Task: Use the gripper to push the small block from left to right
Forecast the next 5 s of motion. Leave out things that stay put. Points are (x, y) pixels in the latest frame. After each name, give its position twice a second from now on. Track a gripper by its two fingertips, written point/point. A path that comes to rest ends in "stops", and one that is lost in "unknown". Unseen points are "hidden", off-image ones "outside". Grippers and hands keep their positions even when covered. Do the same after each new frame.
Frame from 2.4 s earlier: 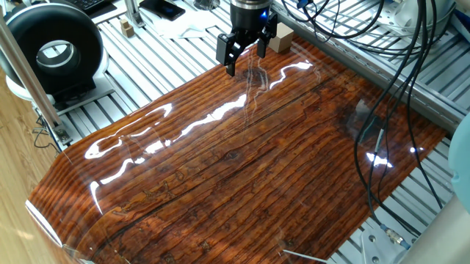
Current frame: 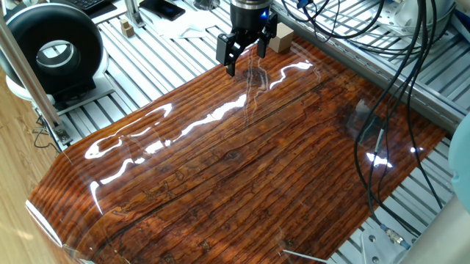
gripper: (232, 74)/(259, 58) (230, 63)/(231, 63) (226, 60)/(227, 60) (247, 63)/(247, 63) (243, 72)/(243, 72) (245, 77)/(245, 77) (247, 78)/(247, 78) (233, 74)/(233, 74) (230, 67)/(230, 67) (235, 61)/(235, 60) (243, 49)/(243, 49)

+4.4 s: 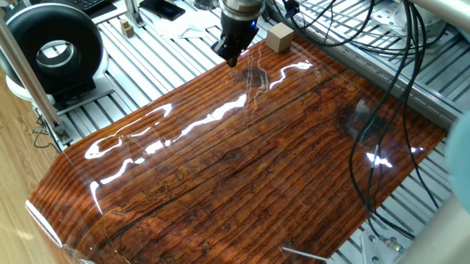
gripper: (231, 65)/(231, 64) (242, 52)/(242, 52) (246, 46)/(246, 45) (246, 50)/(246, 49) (248, 42)/(248, 42) (269, 27)/(270, 27) (293, 18)/(293, 18) (299, 16)/(299, 16) (298, 19)/(298, 19) (297, 22)/(298, 22) (294, 25)/(294, 25)

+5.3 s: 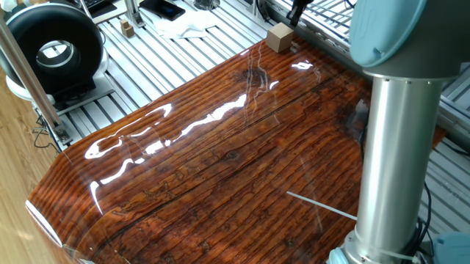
small wooden block: (280, 37) (280, 37) (278, 38) (277, 39) (275, 41) (271, 43) (265, 46) (259, 49) (253, 53) (246, 56) (239, 60)
gripper: (290, 26)/(291, 26) (286, 28)/(287, 28) (284, 31)/(285, 31) (283, 32)/(283, 32) (281, 33)/(281, 33) (277, 34)/(277, 34) (271, 37)/(271, 37) (265, 41)/(265, 41) (258, 45)/(258, 44) (251, 48)/(252, 47) (246, 50)/(246, 50)

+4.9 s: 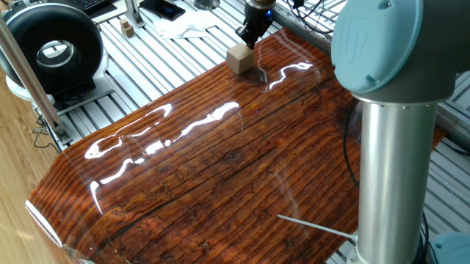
small wooden block: (240, 59) (235, 63) (231, 67) (225, 72) (218, 77) (210, 82) (204, 87) (198, 92) (194, 95) (189, 98) (185, 100)
gripper: (248, 49)/(248, 49) (244, 52)/(244, 52) (239, 57)/(239, 57) (234, 63)/(234, 63) (227, 68)/(227, 68) (220, 73)/(220, 73) (213, 79)/(213, 79) (208, 84)/(208, 83) (206, 87)/(206, 87) (203, 90)/(203, 90) (194, 92)/(194, 92)

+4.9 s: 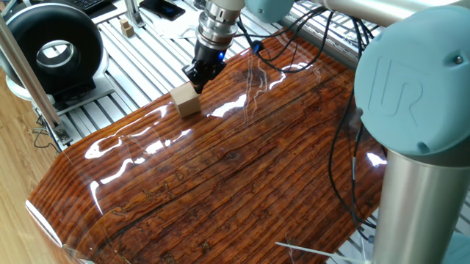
small wooden block: (186, 100) (180, 102) (175, 105) (171, 107) stops
gripper: (196, 91)/(197, 91) (190, 93)/(190, 93) (185, 95)/(185, 95) (183, 97)/(184, 97) (178, 98)/(179, 98) (178, 98)/(178, 98) (204, 92)/(204, 92) (216, 86)/(217, 85) (223, 83)/(223, 83) (224, 85)/(224, 84) (219, 86)/(220, 86)

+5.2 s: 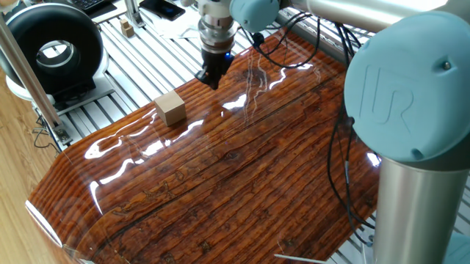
small wooden block: (170, 108) (170, 108) (170, 108) (169, 109) (168, 110) (165, 111) (160, 114) (155, 116) (149, 120) (141, 124) (137, 125)
gripper: (214, 88)/(214, 88) (200, 94)/(201, 93) (189, 100)/(189, 99) (183, 102)/(184, 102) (180, 103)/(181, 103) (177, 104)/(178, 104) (173, 106)/(174, 106) (167, 109)/(168, 109) (162, 112)/(162, 111) (156, 115)/(156, 115) (150, 116)/(151, 116)

